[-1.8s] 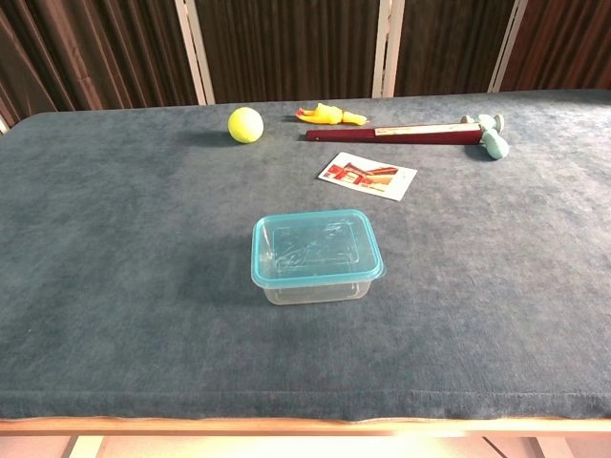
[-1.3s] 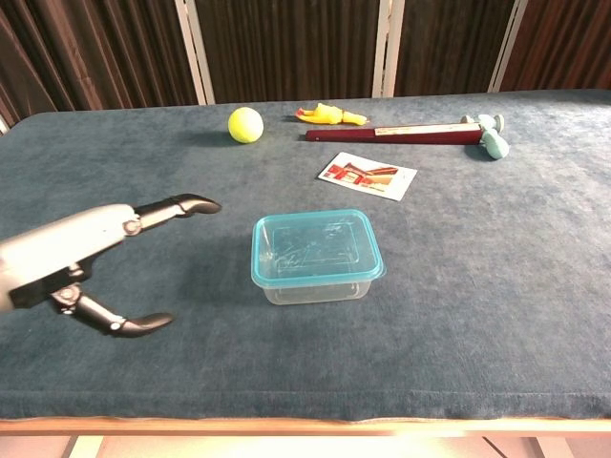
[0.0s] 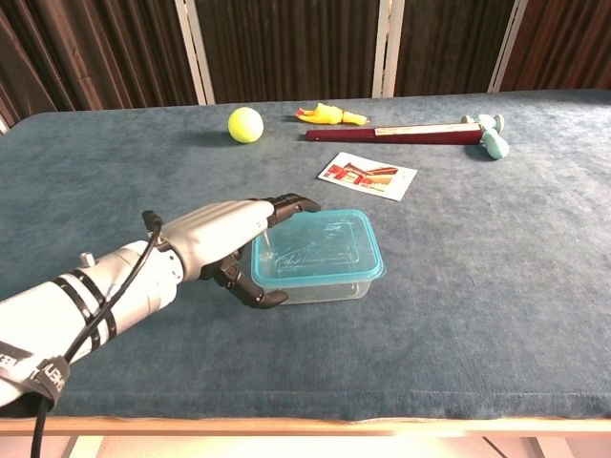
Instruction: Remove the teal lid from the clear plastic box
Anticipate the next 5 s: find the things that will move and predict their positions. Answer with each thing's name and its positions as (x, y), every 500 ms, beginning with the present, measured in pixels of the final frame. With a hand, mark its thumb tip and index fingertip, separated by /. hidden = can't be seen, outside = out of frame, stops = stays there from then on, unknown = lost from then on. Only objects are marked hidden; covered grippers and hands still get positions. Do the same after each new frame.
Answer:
teal plastic lid: (317, 248) (318, 239) (319, 237) (319, 237) (322, 238) (321, 243) (324, 257) (329, 272) stops
clear plastic box: (316, 260) (318, 253) (319, 250) (319, 252) (322, 254) (321, 259) (323, 272) (329, 284) stops
left robot hand: (287, 295)/(320, 208) (296, 286)/(327, 210) (298, 284)/(329, 210) (298, 284)/(329, 210) (300, 282)/(331, 207) (297, 287)/(330, 207) (298, 306)/(334, 220) (302, 324)/(341, 236) stops
right robot hand: outside outside outside outside outside outside outside (509, 296)/(444, 206) (419, 306)/(384, 268) (402, 309)/(376, 281) (396, 310)/(372, 282)

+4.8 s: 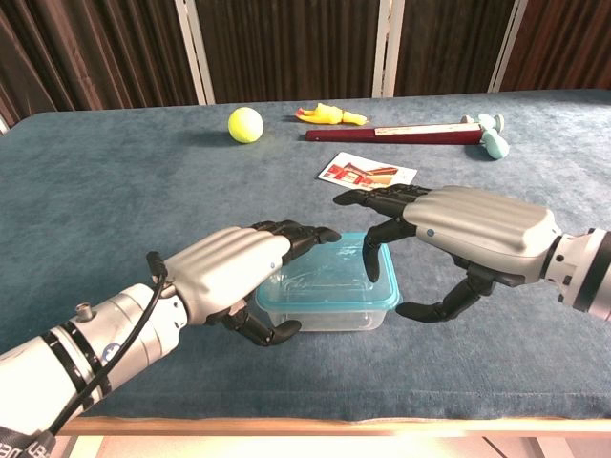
left robot hand: (300, 324)/(340, 238) (302, 324)/(341, 238) (303, 324)/(342, 238) (302, 325)/(342, 238) (303, 325)/(343, 240) (303, 325)/(344, 242) (304, 324)/(347, 244) (304, 324)/(347, 246) stops
right robot hand: (397, 308)/(373, 281) (393, 312)/(370, 285) (390, 314)/(368, 288) (389, 314)/(367, 287) (388, 311)/(365, 283) (387, 306)/(365, 278) (387, 302)/(366, 273) (388, 297)/(368, 269) (388, 290)/(368, 262) (386, 280)/(367, 252) (384, 269)/(366, 241)

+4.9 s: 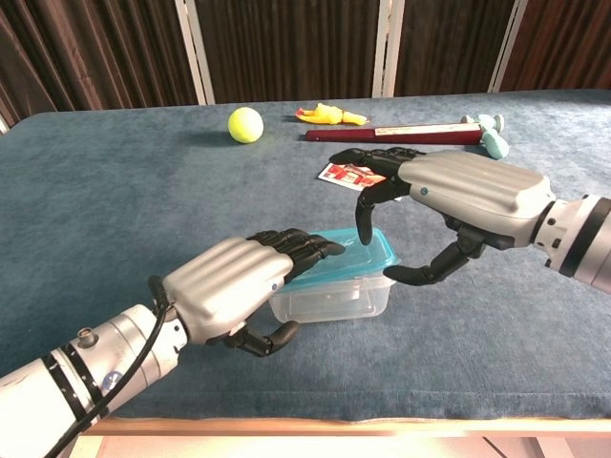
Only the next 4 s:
teal plastic lid: (327, 261) (327, 258) (326, 258) (324, 256) (323, 249) (328, 221) (347, 149) (432, 184) (428, 241)
clear plastic box: (329, 278) (330, 278) (328, 278) (326, 278) (325, 278) (321, 281) (305, 285) stops
left robot hand: (298, 323)/(345, 250) (297, 324)/(345, 249) (295, 324)/(344, 250) (294, 324)/(343, 248) (294, 318)/(341, 236) (288, 287)/(330, 191) (236, 225)/(269, 123) (148, 211)/(175, 117) (78, 199)/(100, 108)
right robot hand: (384, 272)/(366, 243) (384, 257)/(368, 231) (373, 261)/(362, 238) (367, 265)/(368, 249) (364, 258)/(369, 246) (370, 228)/(376, 216) (390, 154)/(397, 142) (464, 178)/(464, 169) (501, 279)/(423, 186)

